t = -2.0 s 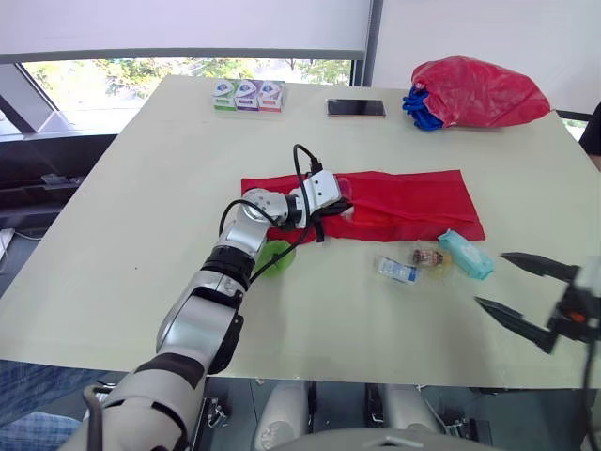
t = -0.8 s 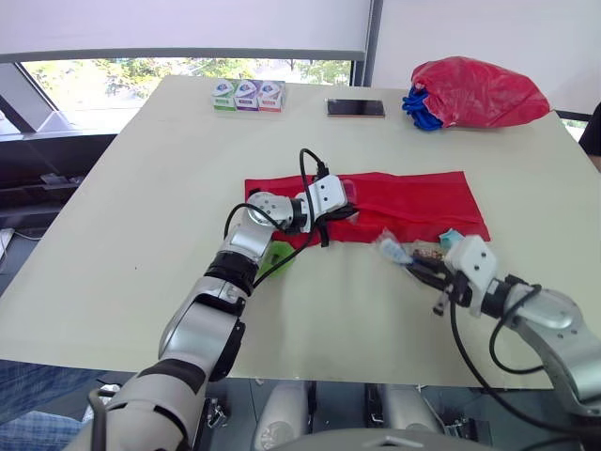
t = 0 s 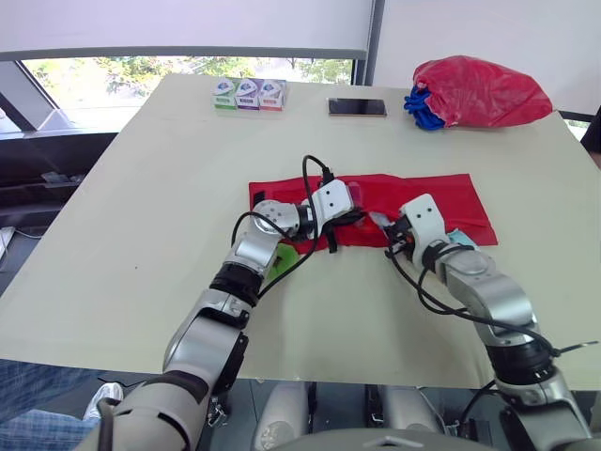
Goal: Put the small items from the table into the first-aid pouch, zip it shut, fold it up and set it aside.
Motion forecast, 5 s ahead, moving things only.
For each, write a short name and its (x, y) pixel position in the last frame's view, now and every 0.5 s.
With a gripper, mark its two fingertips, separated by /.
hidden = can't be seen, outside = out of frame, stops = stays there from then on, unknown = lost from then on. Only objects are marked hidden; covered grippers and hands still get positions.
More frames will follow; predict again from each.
red first-aid pouch: (370, 211) (372, 213) (371, 213) (369, 212) (367, 212) (367, 212) (357, 210) (350, 210) (349, 210) (356, 212) (360, 214)
small blue and white packet: (383, 225) (367, 204) (368, 205) (368, 205) (366, 205) (366, 204) (356, 203) (350, 203) (350, 203) (357, 205) (361, 204)
brown vial in clear wrapper: hidden hidden hidden hidden (430, 258) (430, 258) (432, 260) (433, 265) (415, 251) (390, 237) (378, 232)
green ring zipper pull: (277, 261) (282, 265) (281, 264) (277, 263) (274, 261) (272, 260) (259, 258) (251, 256) (251, 257) (258, 261) (263, 266)
left gripper: (365, 212)/(365, 215) (368, 210)/(368, 213) (368, 209)/(368, 212) (365, 210)/(365, 212) (362, 210)/(362, 213) (360, 209)/(360, 212) (348, 209)/(348, 211) (340, 209)/(340, 211) (342, 210)/(342, 213) (352, 213)/(352, 216) (357, 217)/(357, 220)
right gripper: (388, 226)/(385, 231) (369, 208)/(366, 211) (387, 219)/(373, 233) (462, 238)/(434, 264) (572, 266)/(543, 301) (545, 259)/(517, 297) (468, 240)/(445, 279) (441, 253)/(433, 275) (423, 253)/(419, 262) (397, 240)/(394, 246) (382, 234)/(379, 239)

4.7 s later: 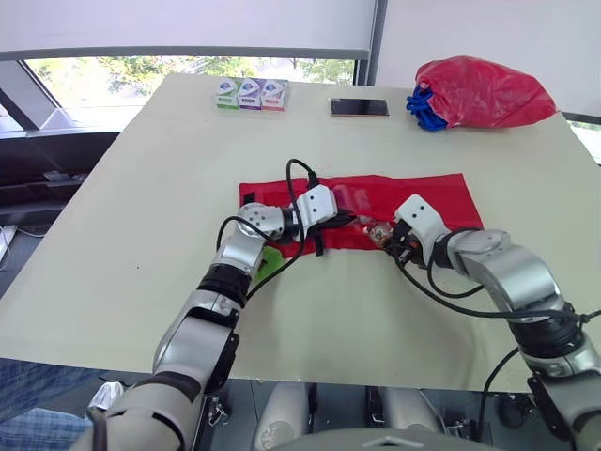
brown vial in clear wrapper: (381, 235) (376, 229) (370, 224) (370, 223) (372, 226) (374, 234) (375, 235) (375, 235) (373, 224) (369, 209) (367, 203)
green ring zipper pull: (262, 264) (264, 268) (265, 272) (266, 273) (267, 273) (267, 280) stops
left gripper: (357, 215)/(357, 218) (357, 218)/(357, 221) (358, 220)/(358, 223) (359, 221)/(359, 224) (360, 219)/(360, 221) (360, 224)/(360, 227) (360, 225)/(360, 228) (360, 226)/(360, 229) (361, 227)/(361, 230) (360, 227)/(360, 230) (356, 226)/(356, 229)
right gripper: (388, 238)/(385, 242) (378, 231)/(375, 236) (367, 225)/(365, 230) (368, 221)/(366, 225) (386, 227)/(372, 234) (387, 235)/(380, 239) (389, 240)/(385, 244) (390, 243)/(386, 246) (378, 231)/(374, 235) (370, 220)/(366, 224) (399, 227)/(391, 232)

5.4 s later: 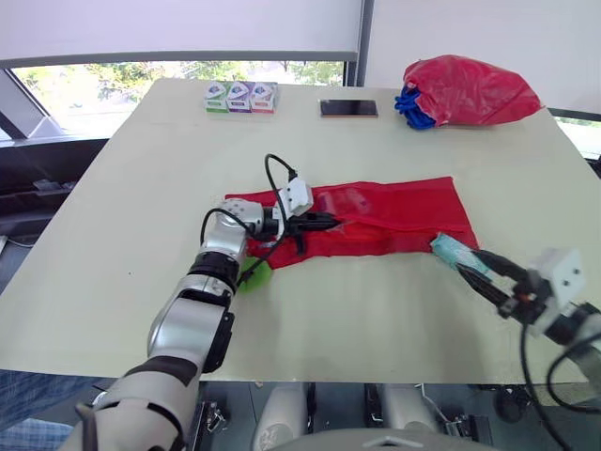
red first-aid pouch: (349, 220) (329, 216) (329, 214) (326, 213) (325, 213) (326, 212) (328, 212) (329, 213) (330, 213) (333, 214) (340, 216)
small blue and white packet: (341, 202) (322, 199) (323, 198) hidden hidden hidden hidden hidden hidden hidden hidden
brown vial in clear wrapper: (358, 200) (339, 197) (339, 196) hidden hidden hidden hidden hidden hidden hidden hidden
turquoise wipes pack: (460, 256) (455, 262) (460, 264) (460, 264) (459, 264) (460, 264) (460, 265) (460, 266) (459, 268) (446, 261) (436, 238)
green ring zipper pull: (250, 273) (222, 260) (219, 253) (215, 252) (215, 252) (216, 251) (217, 251) (217, 251) (218, 252) (220, 252) (226, 252)
left gripper: (340, 221)/(340, 224) (322, 209)/(322, 221) (330, 191)/(331, 225) (379, 194)/(382, 231) (400, 212)/(401, 222) (405, 216)/(405, 219) (408, 216)/(408, 219) (410, 217)/(410, 220) (412, 218)/(412, 221) (415, 220)/(415, 223) (426, 222)/(426, 224)
right gripper: (471, 250)/(455, 265) (548, 259)/(507, 290) (547, 262)/(505, 295) (542, 254)/(499, 286) (544, 254)/(499, 285) (530, 253)/(493, 286) (512, 250)/(485, 286) (496, 255)/(478, 286) (481, 266)/(471, 284) (458, 266)/(453, 275) (445, 246)/(441, 251)

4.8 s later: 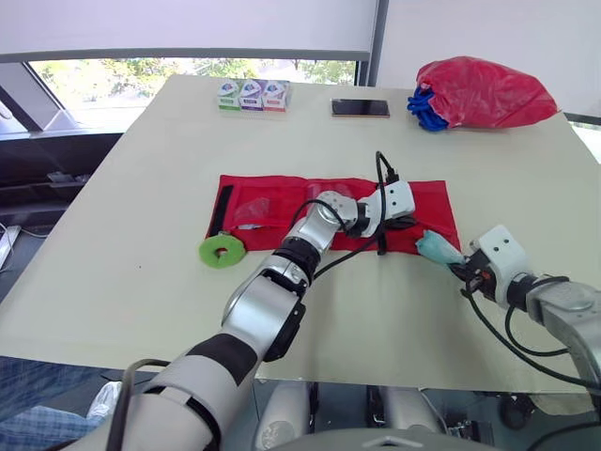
red first-aid pouch: (334, 214) (347, 219) (350, 219) (350, 220) (346, 223) (382, 230) (419, 238) (435, 241) stops
turquoise wipes pack: (439, 249) (431, 222) (430, 221) (428, 220) (424, 218) (460, 224) (497, 231) (513, 234) (513, 234) (513, 235) hidden
green ring zipper pull: (222, 251) (233, 253) (235, 254) (236, 255) (230, 259) (266, 266) (303, 273) (319, 276) (319, 276) (319, 274) (325, 275)
left gripper: (418, 221)/(418, 224) (438, 223)/(438, 225) (439, 224)/(439, 227) (431, 221)/(431, 230) (383, 198)/(387, 241) (347, 204)/(351, 246) (311, 209)/(315, 251) (280, 228)/(294, 251) (296, 237)/(306, 240) (318, 228)/(320, 225) (321, 226)/(323, 223)
right gripper: (452, 258)/(447, 264) (435, 227)/(431, 232) (449, 236)/(431, 248) (459, 245)/(433, 260) (450, 256)/(445, 259) (505, 263)/(485, 271) (560, 271)/(525, 284) (519, 247)/(490, 281) (461, 224)/(439, 273) (451, 220)/(428, 268) (425, 218)/(399, 264)

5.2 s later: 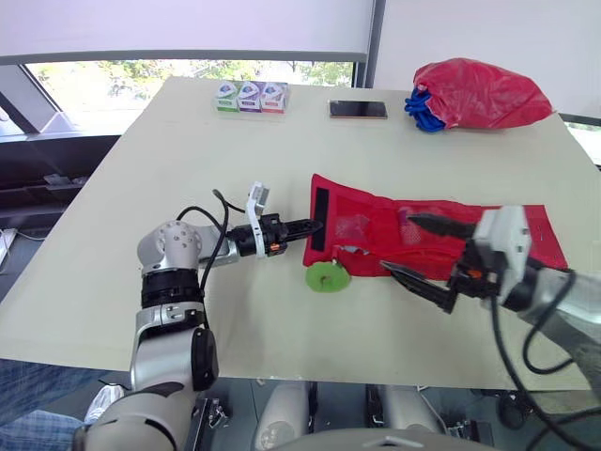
red first-aid pouch: (435, 237) (439, 240) (442, 241) (443, 241) (440, 240) (431, 237) (422, 235) (402, 234) (379, 233) (365, 234) (360, 234)
small blue and white packet: (424, 224) (427, 225) (430, 225) (431, 225) (429, 225) (422, 223) (416, 221) (396, 220) (373, 220) (359, 220) (355, 220)
brown vial in clear wrapper: hidden hidden (447, 223) (449, 224) (447, 223) (439, 221) (432, 219) (412, 218) (389, 217) (376, 217) (372, 217)
turquoise wipes pack: hidden hidden (521, 237) (522, 237) (520, 237) (512, 234) (504, 231) (484, 228) (461, 226) (447, 225) (444, 224)
green ring zipper pull: (328, 276) (329, 274) (330, 272) (332, 268) (357, 263) (422, 257) (486, 250) (510, 255) (524, 264) stops
left gripper: (321, 227)/(323, 225) (322, 233)/(324, 230) (322, 236)/(325, 234) (324, 236)/(327, 233) (321, 236)/(324, 233) (312, 235)/(315, 232) (303, 234)/(306, 231) (283, 236)/(286, 233) (260, 238)/(263, 235) (244, 235)/(246, 232) (274, 213)/(276, 234)
right gripper: (407, 217)/(379, 262) (358, 253)/(340, 299) (327, 272)/(315, 316) (329, 269)/(322, 297) (360, 266)/(359, 274) (426, 259)/(423, 265) (491, 251)/(487, 255) (530, 254)/(526, 255) (563, 258)/(558, 257) (545, 268)/(519, 261) (499, 259)/(485, 258)

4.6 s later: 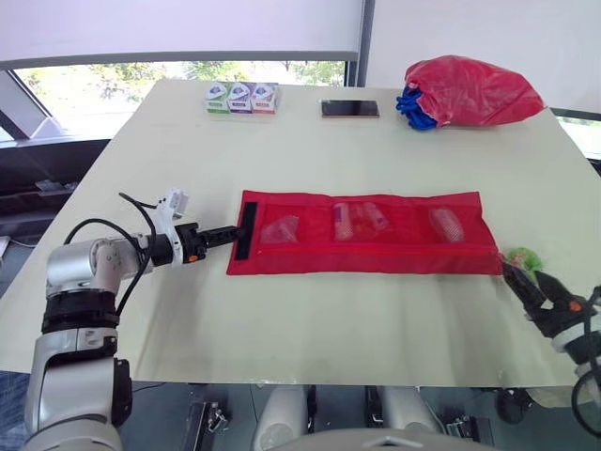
red first-aid pouch: (363, 234) (359, 234) (358, 234) (397, 241) (390, 244) (380, 248) (380, 251) (380, 251) (375, 251) (337, 255) (314, 253)
small blue and white packet: (358, 220) (355, 220) (353, 220) (386, 228) (411, 233) hidden hidden hidden hidden hidden hidden
brown vial in clear wrapper: (375, 217) (372, 217) (371, 217) (403, 225) (427, 229) hidden hidden hidden hidden hidden hidden
turquoise wipes pack: (446, 225) (444, 224) (441, 223) (477, 229) hidden hidden hidden hidden hidden hidden hidden
green ring zipper pull: (522, 266) (521, 266) (518, 264) hidden (498, 191) (414, 229) (385, 249) (386, 250) (382, 252) (344, 257) (321, 267)
left gripper: (241, 234)/(244, 231) (282, 207)/(284, 235) (310, 210)/(304, 254) (309, 207)/(304, 251) (300, 203)/(299, 250) (287, 214)/(292, 248) (283, 227)/(292, 246) (297, 239)/(302, 246) (300, 251)/(302, 248) (253, 259)/(256, 256) (246, 241)/(248, 238)
right gripper: (534, 271)/(501, 262) (491, 257)/(480, 257) (470, 241)/(466, 242) (523, 260)/(518, 262) (478, 223)/(475, 226) (440, 230)/(427, 261) (441, 225)/(422, 275) (446, 216)/(428, 271) (446, 210)/(430, 266) (408, 217)/(397, 254) (362, 235)/(359, 243)

